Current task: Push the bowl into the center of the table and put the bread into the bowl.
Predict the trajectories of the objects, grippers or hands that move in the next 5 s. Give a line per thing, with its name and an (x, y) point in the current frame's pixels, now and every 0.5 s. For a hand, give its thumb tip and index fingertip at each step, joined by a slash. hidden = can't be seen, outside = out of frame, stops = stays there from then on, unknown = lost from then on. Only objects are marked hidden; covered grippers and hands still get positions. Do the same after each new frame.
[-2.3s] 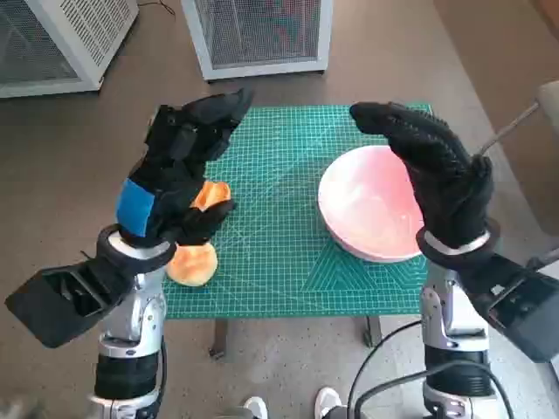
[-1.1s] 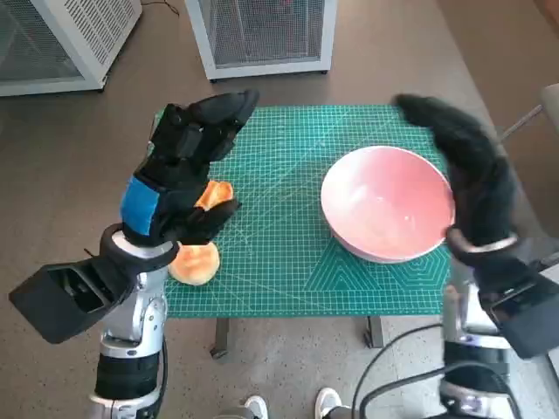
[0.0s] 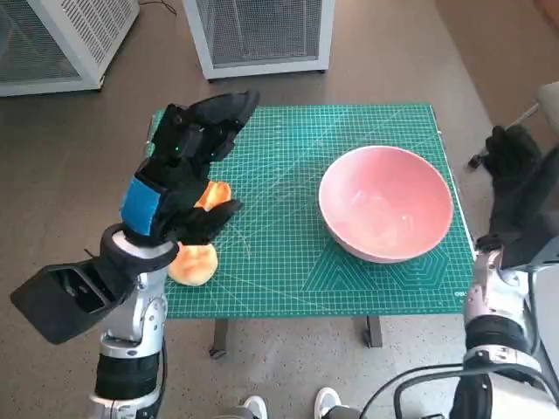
pink bowl: (385, 204) (385, 204) (375, 206) (350, 208) (326, 205) (311, 204) (302, 204) stops
hand on the left: (239, 203)/(257, 93) (240, 206)/(256, 97) (233, 209)/(248, 100) (224, 214)/(236, 106) (217, 217)/(227, 111) (212, 221)/(218, 115) (204, 222)/(207, 116) (197, 215)/(199, 111) (193, 204)/(188, 101) (198, 195)/(183, 91) (196, 191)/(188, 94)
hand on the right: (557, 150)/(517, 127) (532, 163)/(491, 149) (498, 162)/(459, 152) (470, 150)/(431, 140) (451, 134)/(410, 125) (429, 127)/(389, 121) (419, 115)/(377, 111) (452, 90)/(393, 71) (487, 121)/(384, 83) (513, 162)/(376, 112) (529, 177)/(381, 120)

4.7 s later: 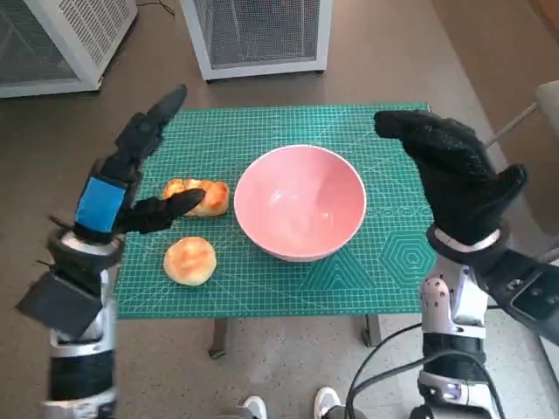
long ridged bread: (198, 197) (198, 197) (198, 197) (198, 197) (198, 198) (199, 199) (197, 196) (192, 172) (215, 153) (277, 187) (302, 206)
hand on the left: (203, 193)/(183, 88) (191, 189)/(190, 99) (194, 196)/(198, 122) (197, 204)/(206, 146) (198, 209)/(212, 164) (196, 213)/(214, 172) (192, 212)/(214, 175) (187, 190)/(208, 152) (206, 174)/(232, 129) (262, 204)/(299, 164) (284, 220)/(326, 179)
hand on the right: (521, 170)/(377, 118) (534, 181)/(383, 122) (533, 182)/(384, 124) (532, 183)/(385, 126) (532, 186)/(386, 128) (535, 191)/(389, 130) (538, 195)/(390, 132) (536, 194)/(390, 133) stops

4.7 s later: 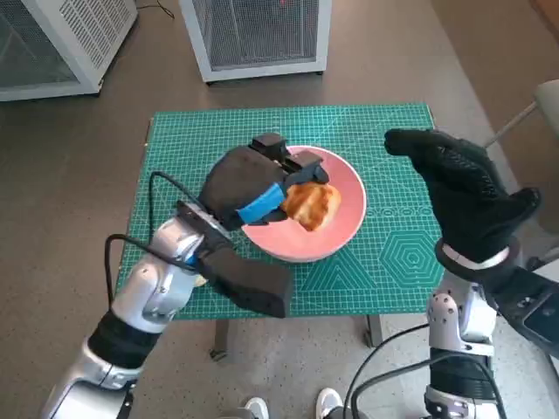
long ridged bread: (302, 201) (302, 210) (300, 223) stops
round bread bun: (191, 261) (191, 261) (191, 261) (191, 261) (191, 261) (191, 261) (191, 261) (191, 261) (191, 261) (189, 260) (182, 244)
hand on the left: (285, 216)/(326, 178) (284, 222)/(326, 180) (278, 226)/(321, 175) (247, 234)/(287, 162) (217, 243)/(252, 149) (176, 281)/(209, 182) (178, 288)/(210, 197) (182, 287)/(222, 216) (190, 283)/(225, 229) (185, 280)/(217, 244) (179, 263)/(210, 231)

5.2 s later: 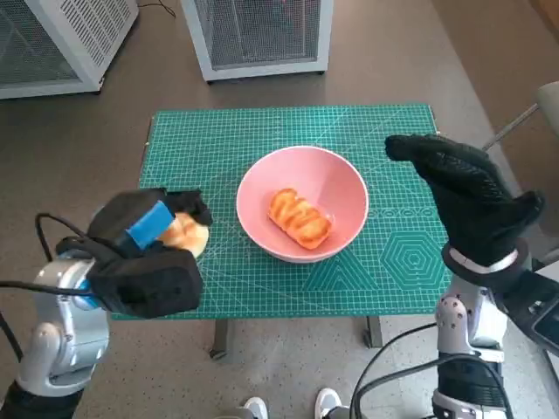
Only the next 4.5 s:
round bread bun: (180, 235) (214, 206) (264, 188) (296, 185) (300, 186) (309, 190) (318, 196) stops
hand on the left: (176, 254)/(209, 221) (213, 228)/(245, 193) (261, 211)/(295, 180) (291, 206)/(327, 176) (295, 212)/(335, 164) (292, 213)/(332, 148) (282, 202)/(311, 117) (266, 176)/(269, 63) (237, 159)/(231, 42) (220, 159)/(218, 42)
hand on the right: (540, 200)/(389, 142) (536, 198)/(386, 142) (535, 198)/(386, 143) (539, 203)/(390, 145) (539, 204)/(389, 146) (539, 201)/(387, 145) (537, 191)/(385, 137) (537, 165)/(384, 113) (528, 132)/(383, 83) (519, 117)/(380, 69)

